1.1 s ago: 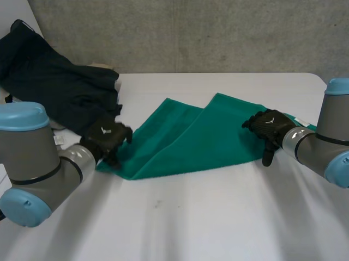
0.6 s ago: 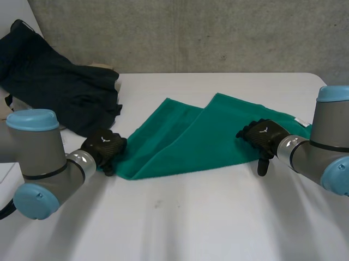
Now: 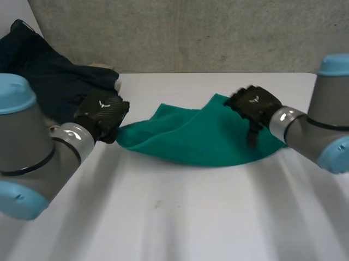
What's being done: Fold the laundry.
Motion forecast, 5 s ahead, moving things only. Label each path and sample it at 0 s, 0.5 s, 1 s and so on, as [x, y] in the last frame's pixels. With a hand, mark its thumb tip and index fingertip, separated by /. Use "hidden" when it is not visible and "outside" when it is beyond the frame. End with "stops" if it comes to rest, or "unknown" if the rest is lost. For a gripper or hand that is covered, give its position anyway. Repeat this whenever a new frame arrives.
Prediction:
green towel: [210, 134] [226, 135] [242, 136] [221, 145] [192, 158] [169, 169] [173, 139] [197, 81] [200, 137] [195, 136] [190, 113]
left robot hand: [110, 141]/[121, 127] [120, 146]/[134, 119] [131, 151]/[148, 111] [156, 155]/[171, 125] [141, 161]/[157, 132] [97, 175]/[117, 136] [82, 146]/[99, 116] [84, 86]/[93, 75] [106, 124]/[110, 113] [97, 127]/[100, 116] [78, 115]/[83, 105]
right robot hand: [251, 146]/[225, 104] [246, 140]/[222, 108] [240, 134]/[220, 111] [219, 124]/[200, 107] [207, 150]/[183, 121] [191, 167]/[158, 138] [203, 136]/[173, 114] [240, 87]/[221, 69] [244, 132]/[224, 107] [251, 122]/[233, 99] [261, 92]/[247, 74]

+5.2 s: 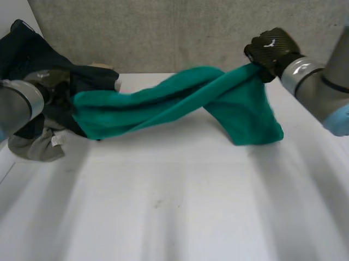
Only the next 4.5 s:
green towel: [188, 103] [209, 128] [204, 140] [201, 148] [201, 148] [207, 144] [204, 104] [191, 82] [191, 128] [191, 128]
left robot hand: [71, 110]/[76, 101] [84, 126]/[89, 113] [103, 148]/[113, 126] [115, 163]/[129, 138] [119, 156]/[130, 141] [103, 142]/[110, 129] [97, 73]/[105, 62] [101, 71]/[109, 60] [98, 125]/[106, 113] [94, 126]/[103, 114]
right robot hand: [264, 80]/[253, 64] [297, 92]/[285, 76] [272, 114]/[260, 99] [257, 132]/[245, 117] [260, 142]/[246, 126] [294, 125]/[279, 110] [302, 65]/[292, 51] [279, 78]/[268, 62] [268, 151]/[254, 121] [276, 154]/[265, 138]

